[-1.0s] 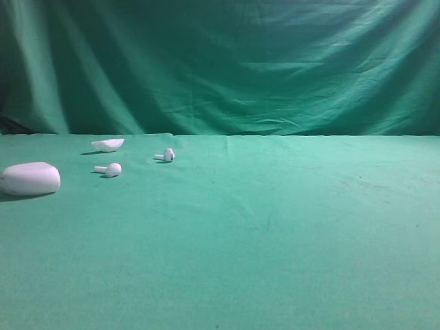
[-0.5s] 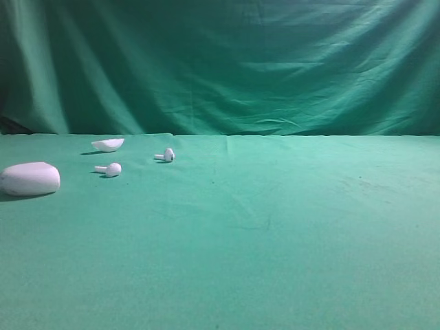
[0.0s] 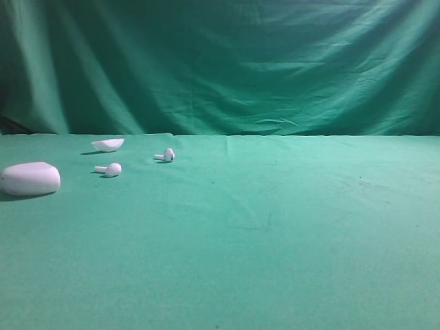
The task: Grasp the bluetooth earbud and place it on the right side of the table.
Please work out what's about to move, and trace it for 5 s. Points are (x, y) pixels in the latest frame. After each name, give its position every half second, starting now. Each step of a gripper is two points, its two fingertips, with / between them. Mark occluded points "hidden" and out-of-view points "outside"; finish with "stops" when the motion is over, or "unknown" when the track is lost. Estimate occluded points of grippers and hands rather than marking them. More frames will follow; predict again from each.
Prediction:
white bluetooth earbud: (166, 155) (166, 155) (166, 155) (166, 155) (166, 155) (166, 155) (168, 144) (175, 99) hidden hidden hidden
black robot gripper: outside outside outside (286, 35)/(299, 36) (237, 81)/(257, 80) (187, 127)/(216, 124) (153, 150)/(184, 146) (165, 101)/(185, 100) outside outside outside

